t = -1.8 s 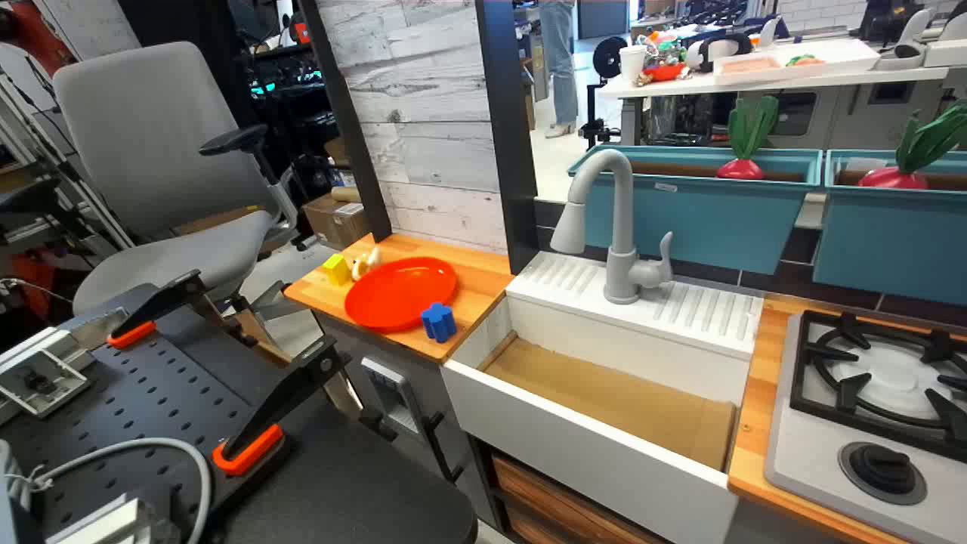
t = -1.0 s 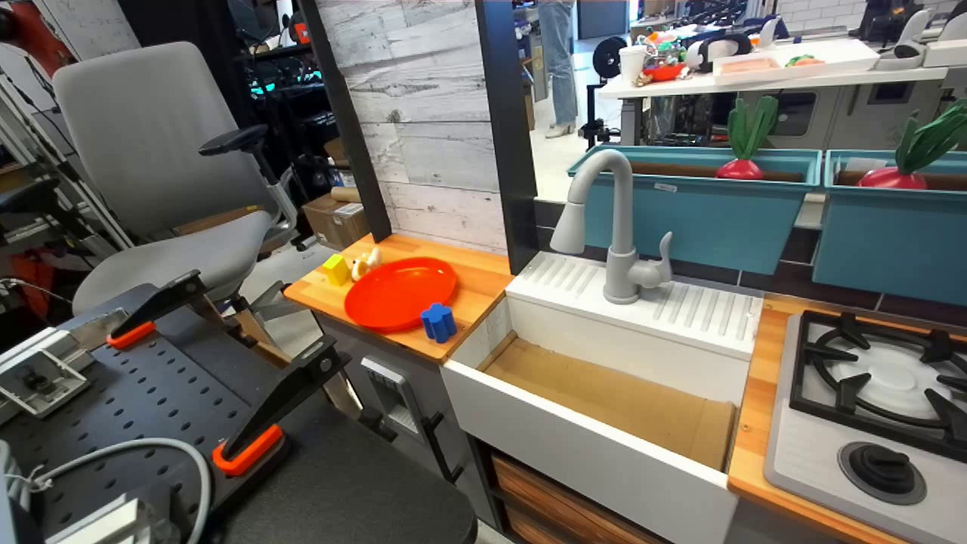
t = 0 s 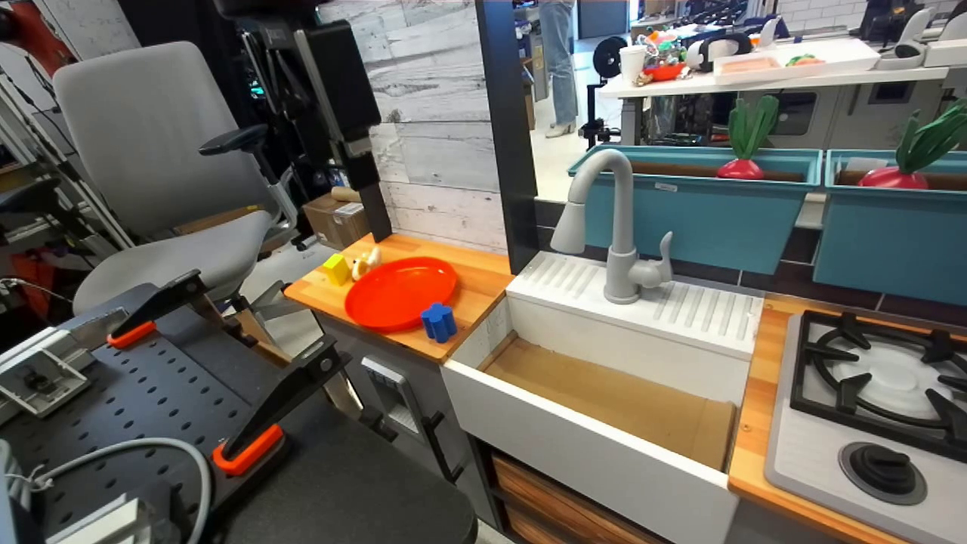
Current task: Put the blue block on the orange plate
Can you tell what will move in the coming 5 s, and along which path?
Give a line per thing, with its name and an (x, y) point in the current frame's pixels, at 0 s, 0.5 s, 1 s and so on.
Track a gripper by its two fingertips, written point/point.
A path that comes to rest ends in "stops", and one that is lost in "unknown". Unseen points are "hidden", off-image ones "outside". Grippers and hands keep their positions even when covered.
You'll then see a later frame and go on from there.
gripper: (365, 183)/(324, 162) (363, 185)/(322, 163) (392, 256)/(354, 229) (436, 300)/(399, 273) (452, 323)/(416, 297) (455, 339)/(421, 313) (451, 334)/(434, 321) (453, 330)/(436, 318) (448, 315)/(430, 302) (446, 323)/(429, 310) (454, 321)/(437, 309)

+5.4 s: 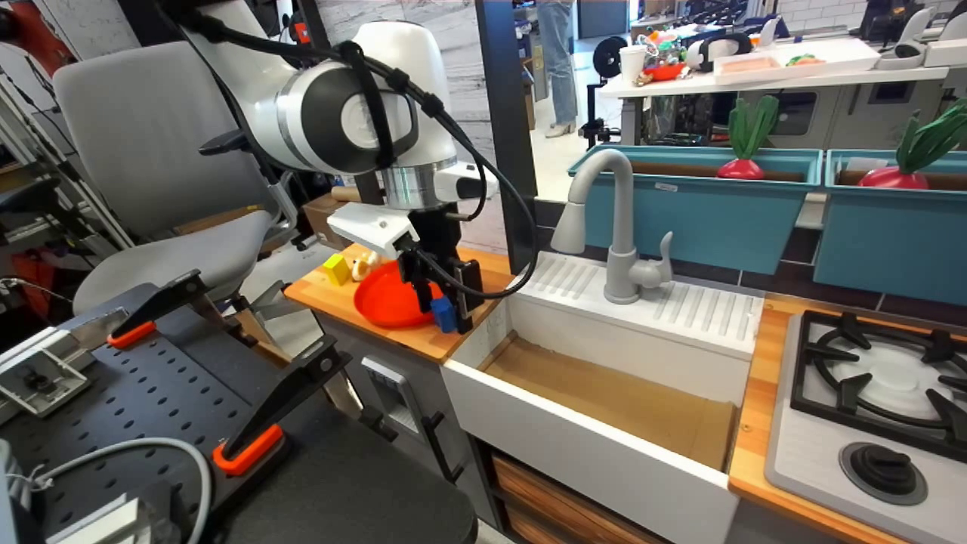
blue block: (447, 314) (447, 314) (447, 314) (447, 314) (447, 314) (448, 314) (450, 313) (451, 312) (444, 307) (423, 291) (409, 278)
gripper: (463, 330)/(429, 312) (470, 325)/(421, 325) (472, 300)/(422, 304) (456, 299)/(405, 294) (458, 303)/(407, 293) (463, 306)/(413, 294) (460, 311)/(433, 304) (462, 310)/(439, 304) (457, 306)/(434, 300) (429, 284)/(407, 280) (404, 273)/(383, 268)

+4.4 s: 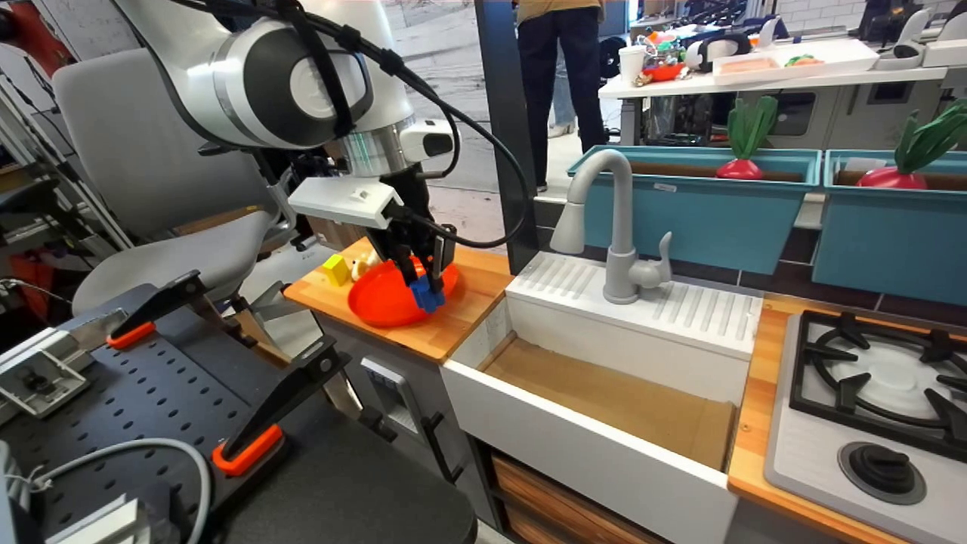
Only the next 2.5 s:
blue block: (426, 293) (412, 280) (397, 267) (402, 272) (407, 276) (411, 280)
gripper: (437, 289)/(414, 284) (406, 275)/(386, 271) (407, 264)/(387, 260) (415, 274)/(396, 269) (426, 276)/(396, 268) (416, 266)/(377, 257)

